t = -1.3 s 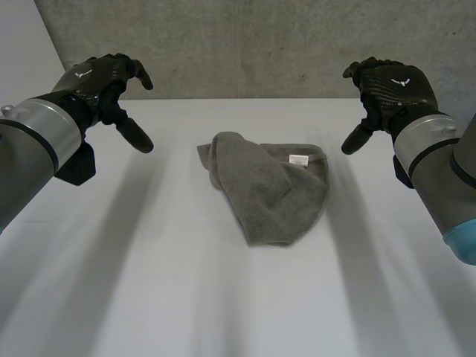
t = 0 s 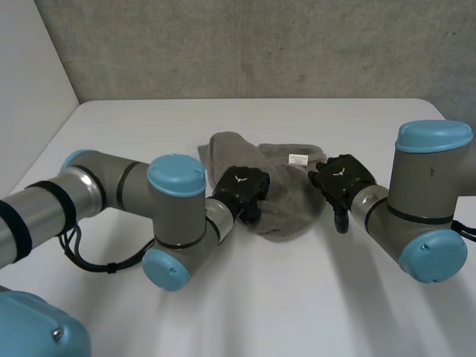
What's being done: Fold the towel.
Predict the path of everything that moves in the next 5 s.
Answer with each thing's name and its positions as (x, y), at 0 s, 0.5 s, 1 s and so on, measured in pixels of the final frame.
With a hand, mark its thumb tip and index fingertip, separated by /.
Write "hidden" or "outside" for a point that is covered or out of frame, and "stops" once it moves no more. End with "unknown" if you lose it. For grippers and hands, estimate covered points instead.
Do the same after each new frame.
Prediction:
gray towel: (268, 184) (236, 206) (211, 223) (211, 225) (211, 226) (212, 228) (213, 205) (209, 131) (215, 147) (221, 187) (221, 190)
left hand: (253, 220)/(262, 198) (225, 199)/(237, 162) (201, 186)/(214, 139) (192, 208)/(201, 164) (183, 229)/(188, 188) (174, 244)/(175, 210) (159, 206)/(161, 180) (126, 111)/(133, 87) (121, 163)/(129, 139) (128, 228)/(134, 200) (125, 221)/(137, 184)
right hand: (342, 231)/(311, 176) (347, 210)/(316, 150) (345, 197)/(316, 135) (315, 210)/(292, 158) (285, 224)/(268, 180) (260, 237)/(248, 199) (265, 185)/(255, 155) (283, 94)/(270, 71) (318, 154)/(296, 129) (342, 226)/(318, 197) (350, 233)/(326, 203)

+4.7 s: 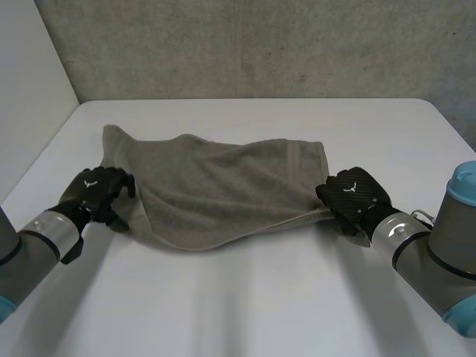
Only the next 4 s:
gray towel: (222, 190) (221, 190) (220, 190) (220, 190) (223, 189) (239, 186) (242, 188) (245, 190) (248, 192)
left hand: (126, 228)/(132, 196) (123, 216)/(141, 176) (120, 214)/(131, 186) (107, 218)/(118, 197) (91, 214)/(102, 198) (68, 175)/(77, 161) (93, 161)/(101, 147) (114, 164)/(116, 129) (113, 163)/(115, 112)
right hand: (347, 231)/(324, 202) (351, 234)/(326, 204) (349, 237)/(325, 206) (350, 236)/(326, 206) (359, 223)/(334, 194) (395, 163)/(369, 138) (356, 153)/(341, 137) (362, 165)/(343, 131) (385, 173)/(360, 118)

